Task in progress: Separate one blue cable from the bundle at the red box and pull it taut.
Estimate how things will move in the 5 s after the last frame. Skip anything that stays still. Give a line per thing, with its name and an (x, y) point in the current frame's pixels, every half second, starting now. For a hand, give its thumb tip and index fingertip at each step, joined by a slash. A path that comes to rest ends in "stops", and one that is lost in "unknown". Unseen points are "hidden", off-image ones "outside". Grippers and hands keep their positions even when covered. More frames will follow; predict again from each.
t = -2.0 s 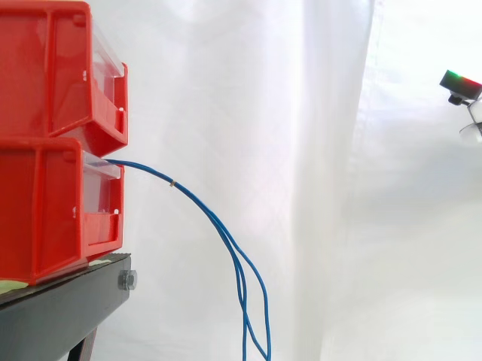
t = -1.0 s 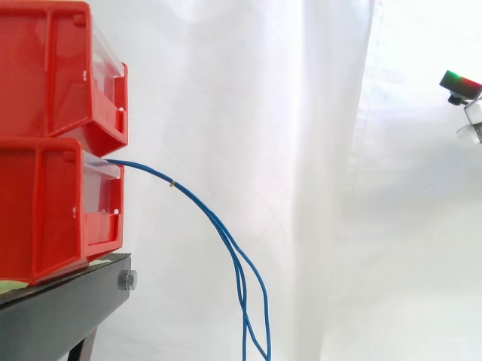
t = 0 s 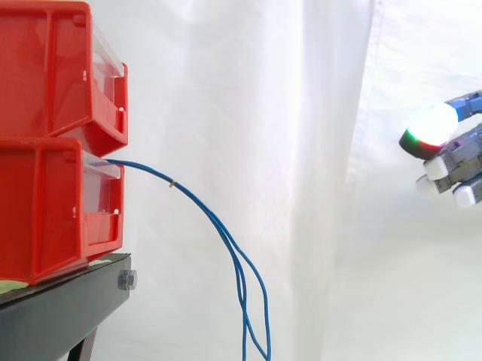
five-fingered robot hand: (480, 64)/(418, 129) (468, 85)/(396, 146) (425, 124)/(349, 181) (380, 155)/(303, 209) (349, 172)/(268, 223) (318, 189)/(232, 238) (291, 210)/(205, 258) (267, 233)/(182, 281) (262, 225)/(180, 277) (263, 211)/(182, 266) (264, 200)/(179, 257)

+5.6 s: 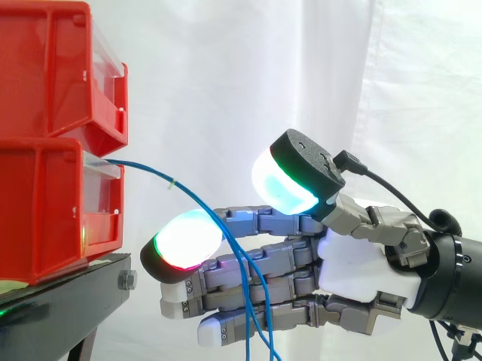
blue cable: (224, 229) (221, 229) (224, 229) (238, 228) (239, 227) (236, 227) (239, 227) (234, 227) stops
blue cable: (224, 225) (222, 225) (224, 225) (234, 223) (236, 222) (233, 222) (235, 222) (231, 223) stops
blue cable: (219, 225) (216, 225) (218, 225) (232, 222) (234, 222) (231, 222) (233, 221) (227, 222) (222, 224) (221, 229) (220, 232)
five-fingered robot hand: (266, 186)/(175, 247) (252, 201)/(172, 262) (248, 182)/(173, 240) (237, 181)/(181, 227) (231, 180)/(184, 222) (216, 170)/(177, 213) (210, 171)/(175, 210) (208, 179)/(174, 213) (209, 181)/(174, 214) (220, 156)/(178, 211) (211, 190)/(180, 211)

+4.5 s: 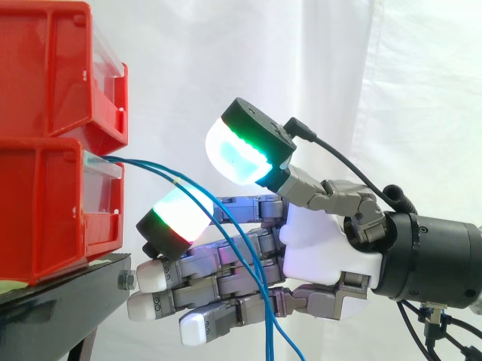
blue cable: (236, 226) (233, 226) (236, 225) (235, 225) (231, 226) (229, 227) (232, 227) (233, 226) (235, 225) (243, 222) (255, 218)
blue cable: (233, 220) (230, 220) (236, 217) (238, 214) (235, 217) (231, 220) (233, 217) (218, 227) (218, 227) (233, 219) (240, 216)
blue cable: (221, 229) (220, 232) (214, 233) (214, 232) (213, 233) (211, 233) (210, 234) (204, 234) (205, 234) stops
five-fingered robot hand: (220, 156)/(178, 211) (211, 190)/(180, 211) (215, 179)/(186, 207) (211, 171)/(189, 208) (211, 179)/(190, 213) (216, 188)/(189, 220) (212, 173)/(196, 215) (218, 208)/(198, 211) (217, 188)/(197, 203) (212, 155)/(196, 193) (216, 164)/(192, 187)

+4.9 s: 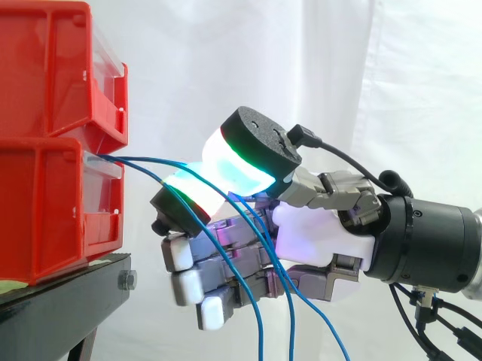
blue cable: (257, 217) (247, 220) (246, 218) (255, 217) (274, 205) (280, 187) (278, 188) (276, 188) (274, 189) (273, 185) (275, 181)
blue cable: (244, 215) (223, 221) (221, 221) (227, 221) (224, 223) stops
five-fingered robot hand: (217, 167)/(196, 184) (215, 153)/(178, 196) (213, 147)/(178, 193) (220, 149)/(191, 202) (233, 124)/(209, 187) (243, 124)/(221, 187) (244, 138)/(226, 191) (244, 152)/(232, 195) (243, 163)/(234, 197) (240, 159)/(229, 190) (238, 153)/(226, 181)

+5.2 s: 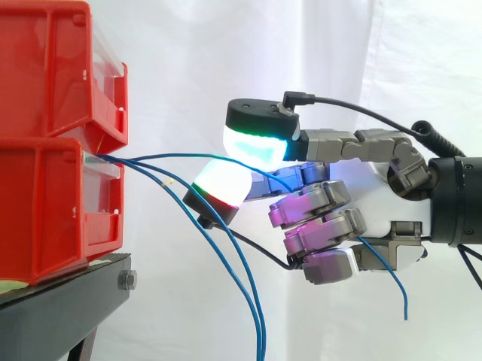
blue cable: (277, 179) (291, 186) stops
five-fingered robot hand: (239, 149)/(225, 177) (246, 125)/(235, 180) (243, 131)/(235, 179) (241, 137)/(236, 179) (239, 141)/(237, 178) (239, 141)/(238, 178) (237, 143)/(238, 178) (237, 141)/(237, 176) (237, 138)/(236, 175) (239, 125)/(239, 173) (241, 144)/(240, 174)

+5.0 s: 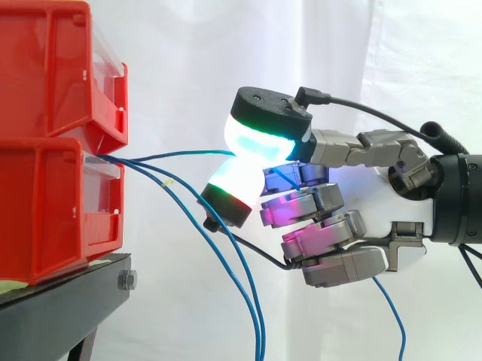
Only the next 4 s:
blue cable: (293, 185) (295, 184) (296, 182) (294, 180) (292, 180) (294, 180) (294, 189) (291, 205) (289, 214)
blue cable: (222, 224) (222, 224) (222, 224) (222, 224) (222, 224) (222, 224) (216, 227) (205, 231) (199, 234)
blue cable: (206, 235) (206, 235) (206, 235) (206, 235) (206, 235) (206, 235) (200, 237) (192, 240) (187, 242)
five-fingered robot hand: (241, 144)/(240, 174) (240, 128)/(243, 171) (237, 129)/(244, 169) (237, 126)/(243, 167) (236, 130)/(244, 167) (246, 142)/(255, 178) (289, 166)/(298, 200) (350, 194)/(357, 226) (386, 211)/(393, 241)

